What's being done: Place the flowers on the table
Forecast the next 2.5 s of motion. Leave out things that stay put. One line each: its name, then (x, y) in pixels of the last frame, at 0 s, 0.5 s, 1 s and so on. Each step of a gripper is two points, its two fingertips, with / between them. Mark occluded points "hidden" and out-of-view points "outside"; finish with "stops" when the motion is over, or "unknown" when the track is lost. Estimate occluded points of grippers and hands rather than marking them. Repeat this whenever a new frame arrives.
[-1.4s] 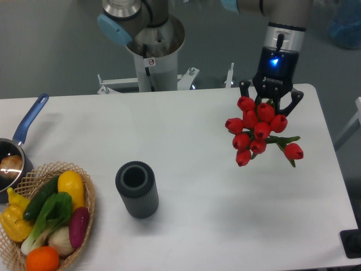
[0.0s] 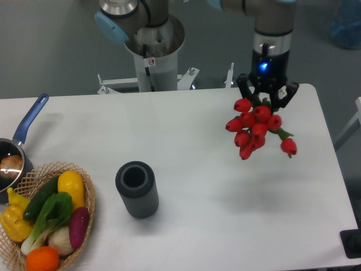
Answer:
red tulip bouquet: (259, 121) (241, 134) (229, 148) (221, 156) (216, 161) (221, 165)
gripper: (272, 116)/(255, 113) (253, 129)/(238, 124) (239, 145)/(226, 138) (231, 153)/(219, 146) (226, 158)/(214, 151) (232, 162)/(210, 148)

